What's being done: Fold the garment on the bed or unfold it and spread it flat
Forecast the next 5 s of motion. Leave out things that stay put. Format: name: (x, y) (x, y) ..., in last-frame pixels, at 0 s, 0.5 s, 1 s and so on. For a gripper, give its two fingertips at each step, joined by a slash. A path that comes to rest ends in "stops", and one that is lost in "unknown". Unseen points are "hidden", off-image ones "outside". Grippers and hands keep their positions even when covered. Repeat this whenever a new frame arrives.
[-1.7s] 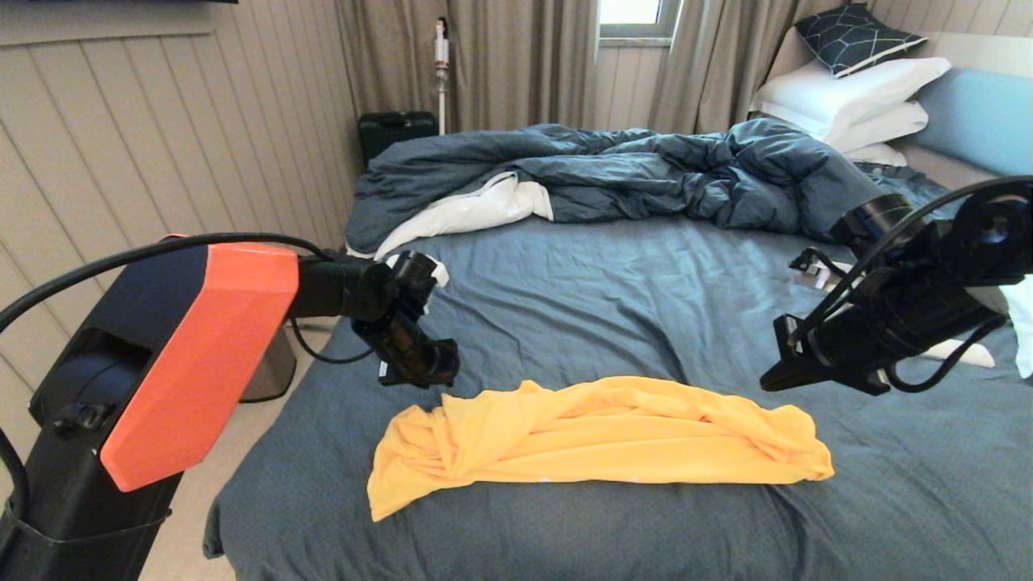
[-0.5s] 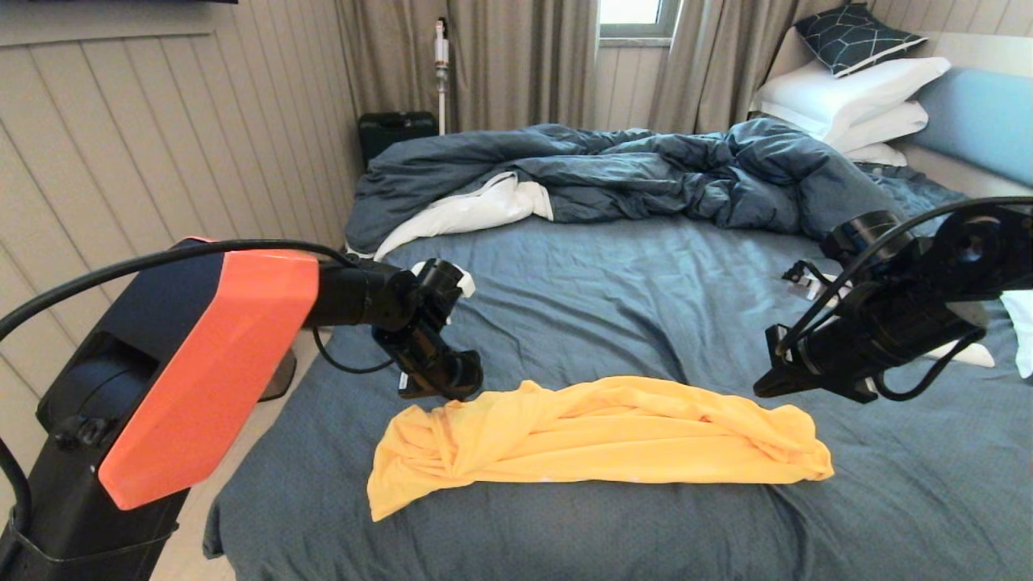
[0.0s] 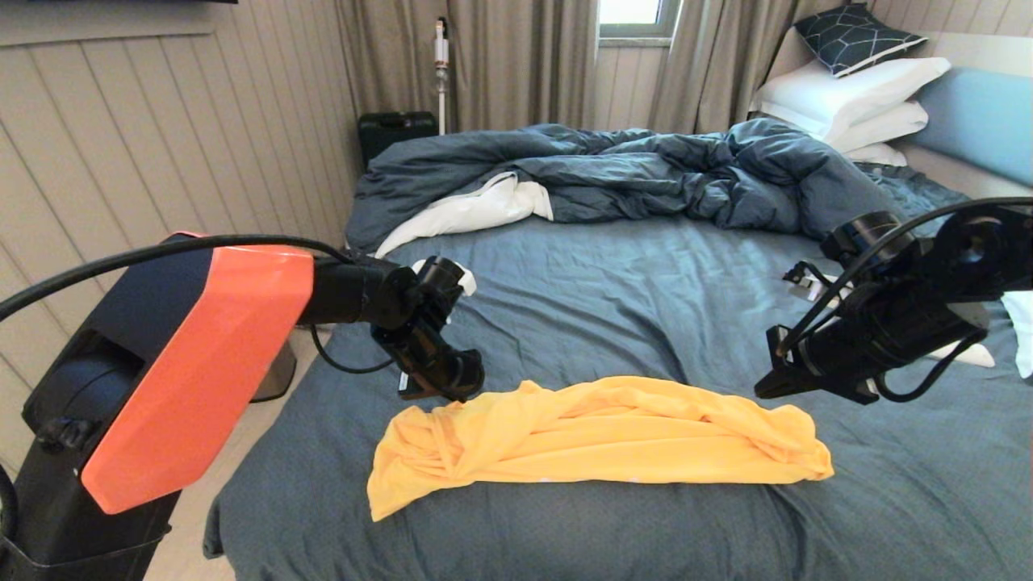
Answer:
robot's left gripper: (459, 399)/(460, 399) (477, 417)/(478, 417) (521, 442)/(523, 442) (530, 492)/(532, 492) (531, 514)/(533, 514) (537, 524)/(539, 524) (540, 518)/(542, 518) (533, 509)/(535, 509) (495, 482)/(549, 490) (440, 457)/(505, 458) (423, 439)/(493, 438)
robot's right gripper: (758, 393)/(761, 394) (759, 391)/(761, 392) (760, 397)/(763, 398) (759, 403)/(761, 404) (755, 405)/(758, 406) (752, 411)/(754, 412) (749, 413)/(751, 413) (744, 413)/(746, 414) (738, 416)/(740, 417) (685, 422)/(687, 423) (685, 429)/(687, 429)

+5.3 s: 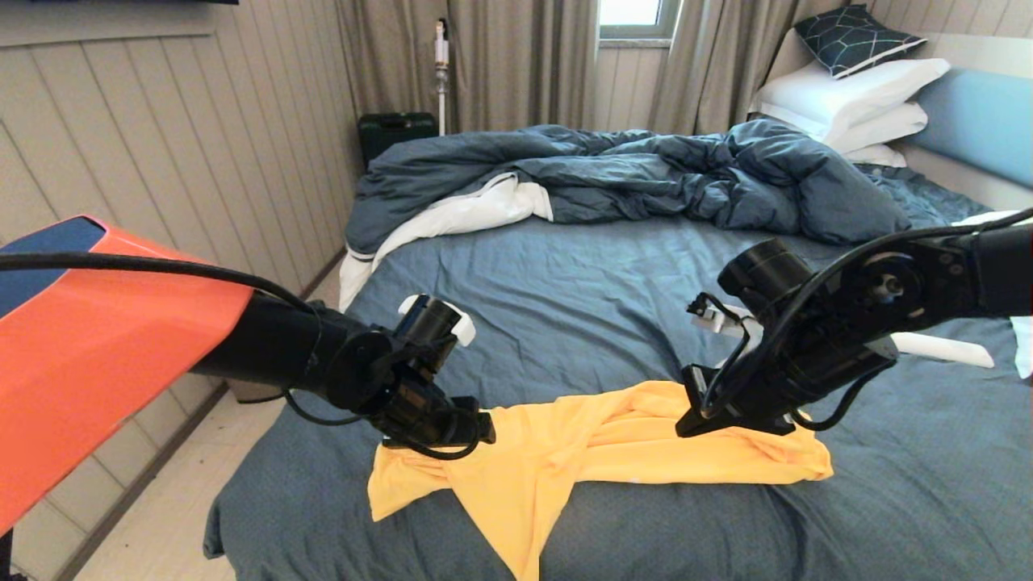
yellow shirt: (583, 454) (583, 454) (582, 453) (577, 447) (569, 434) stops
robot's left gripper: (417, 440)/(488, 438) (424, 437)/(490, 435) (452, 441)/(457, 441) (441, 421)/(443, 421) (428, 376)/(430, 375) (416, 377)/(418, 377) (418, 387)/(426, 387) (390, 375)/(434, 370) (371, 427)/(433, 424) (382, 459)/(452, 460) (360, 437)/(429, 430)
robot's right gripper: (682, 432)/(684, 433) (679, 434)/(682, 434) (674, 431)/(676, 431) (672, 435)/(675, 435) (672, 436)/(674, 436) (662, 436)/(664, 437) (652, 434)/(655, 434) (654, 435)/(656, 435) (628, 443)/(631, 444) (583, 441)/(585, 441) (547, 429)/(549, 429)

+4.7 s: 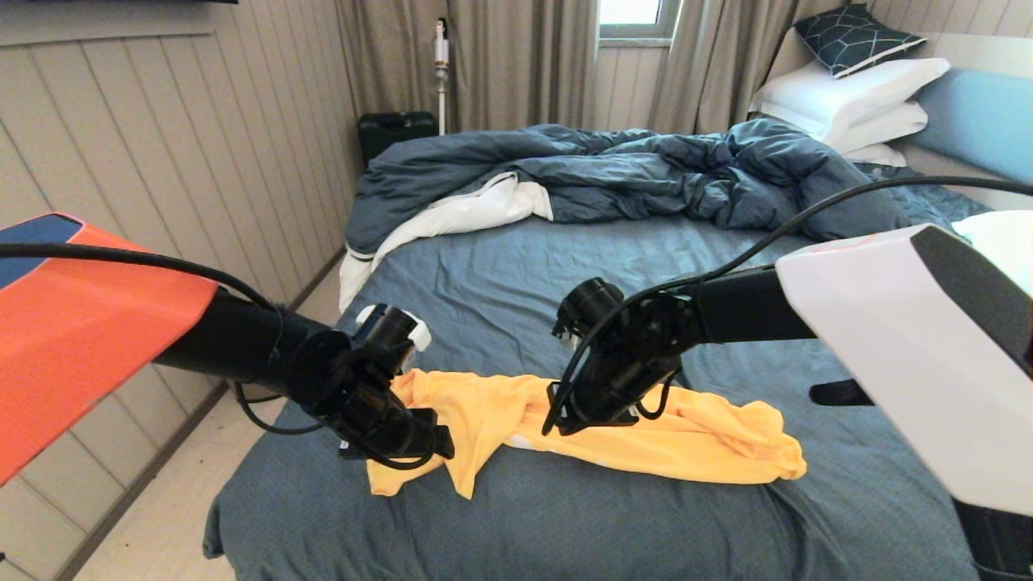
robot's left gripper: (375, 455)/(446, 454) (356, 426)/(414, 418) (384, 419)/(386, 419) (383, 420)/(385, 419) (386, 413)/(387, 412) (387, 408)/(388, 407) (372, 392)/(373, 392) (365, 387)/(366, 386) (351, 426)/(352, 425) (346, 438)/(348, 437) (350, 440)/(351, 440)
robot's right gripper: (565, 432)/(567, 432) (542, 433)/(544, 432) (530, 422)/(532, 422) (489, 432)/(491, 432) (522, 475)/(524, 474) (546, 458)/(548, 458) (545, 447)/(548, 446) (604, 412)/(607, 412) (715, 412)/(717, 412) (744, 445)/(746, 445) (726, 433)/(728, 434)

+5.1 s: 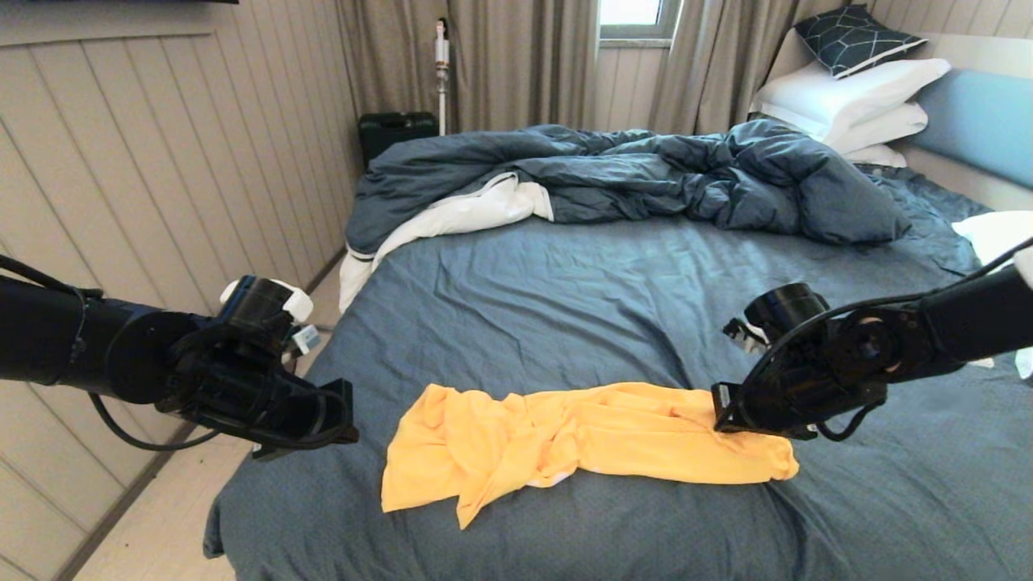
robot's left gripper: (350, 442)/(352, 441) (355, 443)/(357, 443) (357, 444)/(358, 443) (357, 445)/(359, 445) (367, 434)/(368, 434) (373, 434)/(374, 434) stops
robot's right gripper: (725, 428)/(727, 428) (720, 393)/(722, 394) (729, 368)/(731, 369) (766, 375)/(785, 380) (747, 375)/(795, 391) (717, 371)/(773, 399) (712, 382)/(772, 411) (708, 404)/(770, 426) (704, 413)/(765, 431) (697, 420)/(757, 436) (708, 431)/(727, 435)

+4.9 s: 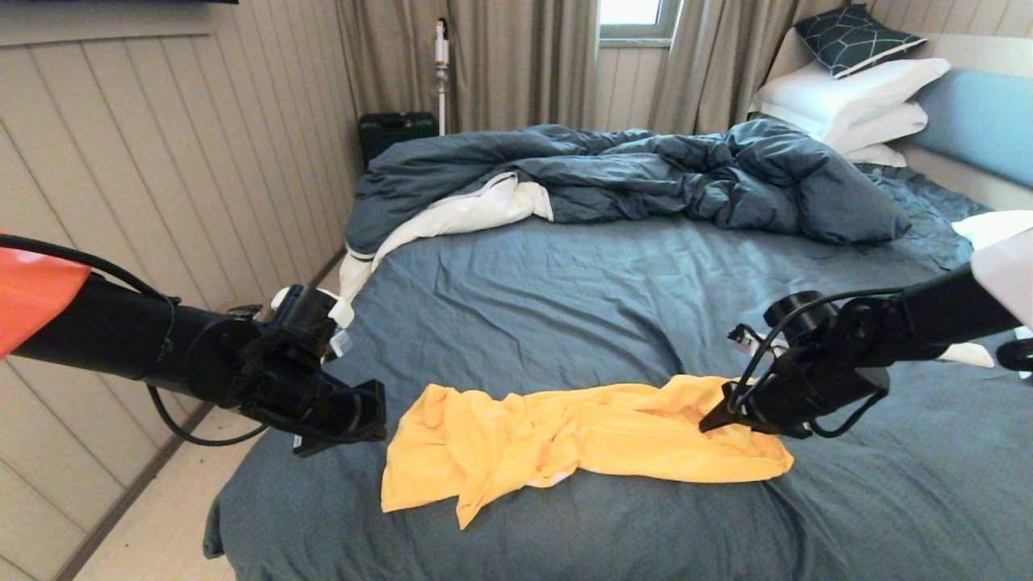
yellow shirt: (576, 437) (578, 437) (617, 441) (661, 444) (716, 448) (692, 447) (638, 446) (625, 450) stops
robot's left gripper: (378, 439)/(379, 438) (378, 444)/(380, 443) (379, 448)/(380, 447) (378, 448)/(380, 447) (378, 448)/(379, 447) (377, 447)/(378, 446) (375, 446)/(377, 445) (376, 450)/(377, 449) (375, 453)/(377, 452) (377, 455)/(378, 454) (401, 433)/(402, 433)
robot's right gripper: (703, 430)/(735, 437) (725, 430)/(729, 430) (797, 426)/(801, 427) (841, 428)/(845, 429) (908, 410)/(913, 411) (786, 361)/(790, 362) (642, 371)/(646, 371) (579, 402)/(583, 401) (552, 420)/(584, 408) (564, 393)/(613, 380) (619, 392)/(621, 391)

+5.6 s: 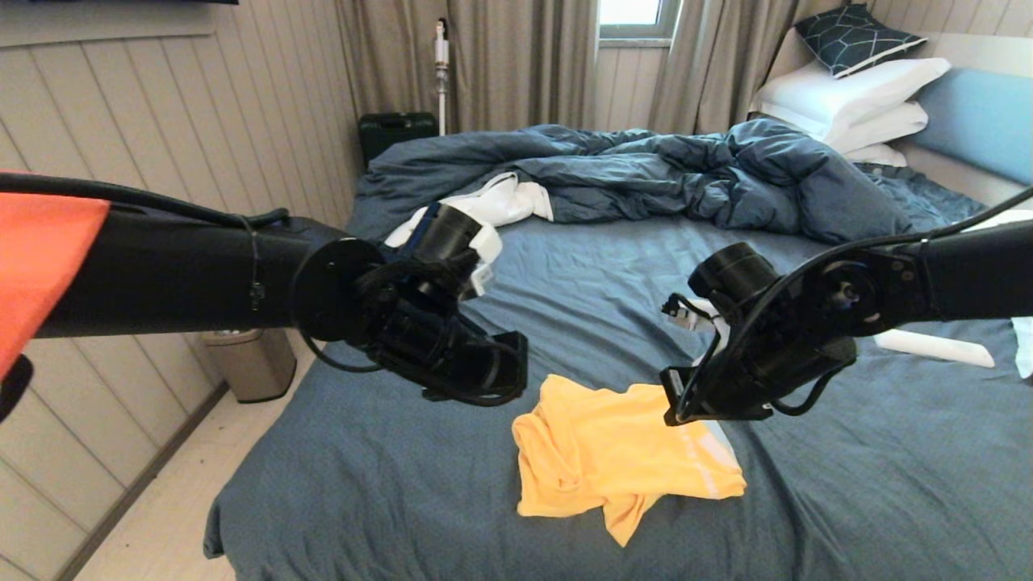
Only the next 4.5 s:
robot's left gripper: (509, 391)/(511, 391) (603, 422)/(605, 423) (571, 422)/(572, 423) (536, 407)/(537, 407) (498, 384)/(499, 384) (486, 369)/(487, 369) (404, 345)/(406, 344) (104, 381)/(107, 380) outside outside
robot's right gripper: (671, 421)/(674, 421) (684, 419)/(686, 420) (681, 427)/(683, 427) (678, 438)/(680, 438) (702, 459)/(704, 460) (717, 451)/(719, 451) (778, 391)/(781, 391) (983, 459)/(986, 459) outside outside

